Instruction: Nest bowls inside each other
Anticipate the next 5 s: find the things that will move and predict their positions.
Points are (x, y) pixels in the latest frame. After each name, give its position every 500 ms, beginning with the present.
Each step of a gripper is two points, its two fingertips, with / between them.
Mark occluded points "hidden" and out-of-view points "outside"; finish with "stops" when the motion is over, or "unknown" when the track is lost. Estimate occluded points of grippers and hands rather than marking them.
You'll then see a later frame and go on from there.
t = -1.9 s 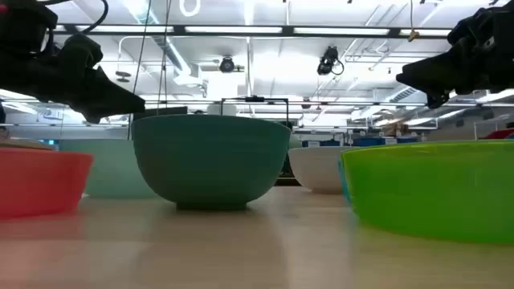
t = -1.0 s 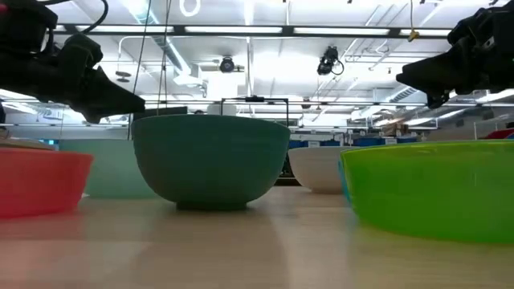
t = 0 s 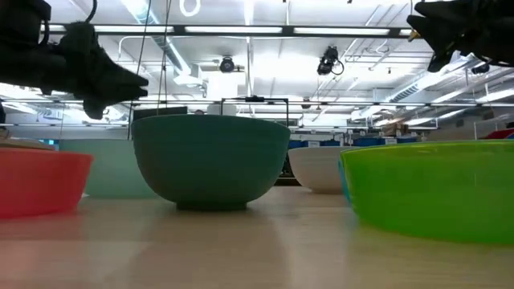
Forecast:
white bowl: (333, 169) (333, 169) (333, 169) (333, 169) (334, 165) (335, 159) (336, 152) (245, 81) (183, 68) (157, 107) (130, 149)
robot's left gripper: (147, 91)/(147, 81) (146, 79)/(148, 68) (144, 63)/(148, 58) (120, 65)/(124, 65) (108, 88)/(109, 90) (114, 87)/(116, 89) (120, 85)/(123, 87) (151, 71)/(156, 72) (151, 14)/(157, 9) (148, 12)/(154, 8) (145, 14)/(151, 10)
robot's right gripper: (414, 9)/(407, 19) (411, 12)/(405, 23) (380, 28)/(379, 37) (304, 87)/(309, 88) (297, 113)/(303, 116) (307, 156)/(314, 155) (321, 173)/(321, 172) (201, 40)/(201, 40) (156, 61)/(156, 61) (140, 88)/(140, 88) (139, 88)/(148, 99)

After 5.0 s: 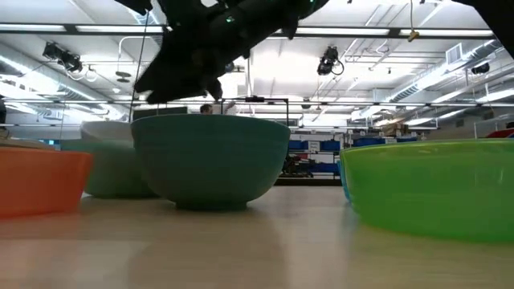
white bowl: (130, 149) (126, 153) (123, 157) (119, 160) stops
dark teal bowl: (211, 161) (212, 161) (214, 161) (208, 160) (177, 155) (146, 151) (120, 146) stops
robot's left gripper: (145, 14)/(151, 10) (126, 38)/(131, 35) (119, 65)/(124, 65) (125, 65)/(130, 64) (143, 55)/(149, 52) (169, 7)/outside (170, 5)/outside (168, 9)/(172, 1) (144, 37)/(149, 31) (139, 54)/(144, 48) (145, 52)/(149, 47)
robot's right gripper: (139, 88)/(148, 99) (256, 89)/(260, 98) (260, 145)/(265, 150) (257, 155)/(258, 156) (217, 86)/(217, 86) (168, 94)/(168, 94) (162, 110)/(171, 117) (163, 95)/(173, 100) (255, 134)/(260, 136) (347, 73)/(348, 85) (352, 107)/(356, 125)

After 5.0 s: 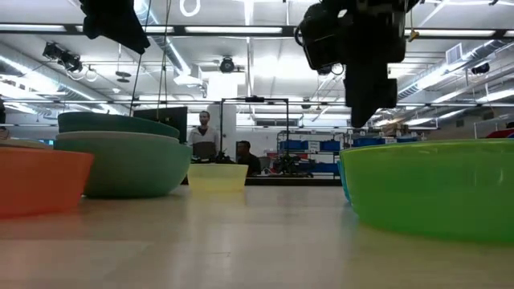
white bowl: (117, 158) (117, 158) (117, 158) (117, 158) (120, 158) (126, 159) stops
dark teal bowl: (118, 144) (118, 144) (118, 144) (118, 144) (120, 144) (126, 144) (129, 146) stops
blue plastic bowl: (390, 182) (390, 182) (387, 183) (341, 170) (250, 145) (135, 115) hidden hidden hidden hidden hidden
yellow plastic bowl: (217, 177) (217, 177) (217, 177) (217, 177) (217, 177) (217, 177) (217, 177) (217, 177) (220, 177) (226, 153) (208, 115)
robot's left gripper: (145, 52)/(149, 47) (145, 52)/(150, 46) (148, 50)/(153, 44) (150, 48)/(155, 43) (162, 35)/(168, 29) (175, 14)/(181, 5) (172, 19)/(178, 11) (169, 23)/(175, 16) (169, 23)/(175, 16) (170, 23)/(175, 15) (169, 9)/outside
robot's right gripper: (352, 107)/(356, 125) (341, 136)/(347, 150) (344, 157)/(349, 169) (327, 195)/(332, 202) (215, 86)/(215, 86) (117, 104)/(118, 105) (195, 99)/(199, 100) (227, 143)/(229, 143) (218, 171)/(221, 170) (228, 181)/(228, 180) (184, 87)/(184, 87)

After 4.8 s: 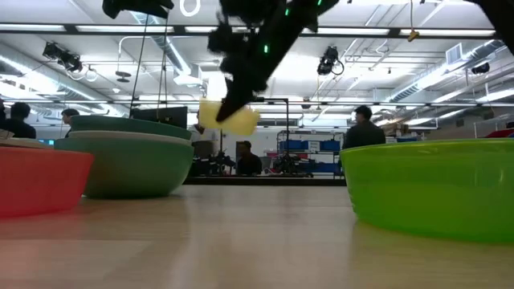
yellow plastic bowl: (229, 117) (177, 111) (145, 107) hidden hidden hidden hidden hidden hidden hidden hidden
lime green plastic bowl: (454, 190) (454, 190) (454, 190) (454, 190) (454, 190) (454, 190) (424, 154) (371, 108) (248, 62) (185, 60) (163, 87)
robot's left gripper: (168, 15)/(173, 7) (170, 8)/outside (169, 9)/(174, 1) (164, 18)/(168, 9) (159, 25)/(161, 14) (155, 20)/(156, 9) (151, 13)/outside (153, 14)/(153, 2) (154, 16)/(156, 5) (154, 17)/(159, 7) (168, 21)/(174, 12)
robot's right gripper: (216, 122)/(216, 122) (147, 78)/(147, 78) (135, 81)/(141, 88) (280, 95)/(281, 103) (385, 90)/(384, 107) (395, 150)/(396, 158) (418, 221)/(417, 220) (336, 137)/(336, 137) (207, 57)/(207, 57) (194, 84)/(194, 84) (160, 102)/(160, 102)

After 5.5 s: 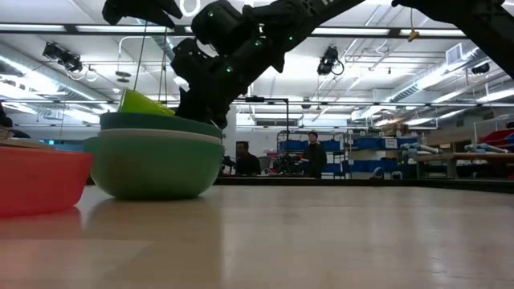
white bowl: (159, 158) (175, 159) (191, 159) (204, 160) stops
dark teal bowl: (160, 144) (176, 145) (191, 146) (204, 147) stops
large mint green bowl: (154, 168) (169, 168) (185, 168) (197, 169) stops
red-orange plastic bowl: (20, 182) (20, 182) (20, 182) (20, 182) (20, 182) (20, 182) (20, 182) (20, 182) (7, 182) (69, 152) (152, 114)
robot's left gripper: (175, 26)/(182, 17) (174, 27)/(182, 17) (173, 27)/(181, 17) (149, 52)/(158, 45) (124, 64)/(127, 56) (53, 88)/(33, 82) (26, 110)/outside (3, 155)/outside (4, 188)/outside (72, 121)/(72, 121) (182, 70)/(182, 70)
robot's right gripper: (164, 138)/(166, 139) (196, 142)/(200, 143) (223, 105)/(225, 104) (283, 118)/(281, 116) (327, 74)/(326, 79) (365, 60)/(367, 68) (374, 60)/(375, 68) (366, 60)/(367, 68) (361, 62)/(362, 70) (357, 62)/(359, 69) (355, 64)/(357, 70)

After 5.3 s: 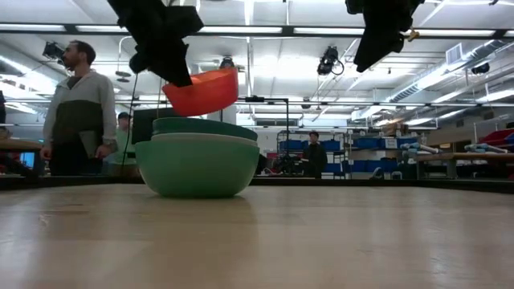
red-orange plastic bowl: (202, 92) (198, 108) (204, 124) (206, 132) stops
purple plastic bowl: hidden hidden hidden hidden hidden hidden hidden hidden (438, 118) (305, 67) (226, 36)
robot's left gripper: (193, 92)/(193, 92) (189, 113)/(189, 112) (192, 111)/(195, 109) (208, 81)/(210, 79) (176, 50)/(178, 47) (152, 45)/(154, 42) (152, 56)/(154, 54) (153, 56)/(155, 54) (158, 53)/(160, 50) stops
robot's right gripper: (355, 64)/(357, 70) (357, 64)/(359, 70) (357, 63)/(360, 70) (372, 73)/(374, 78) (467, 80)/(467, 83) outside outside outside (397, 114)/(397, 114) (264, 48)/(264, 48) (215, 100)/(215, 100)

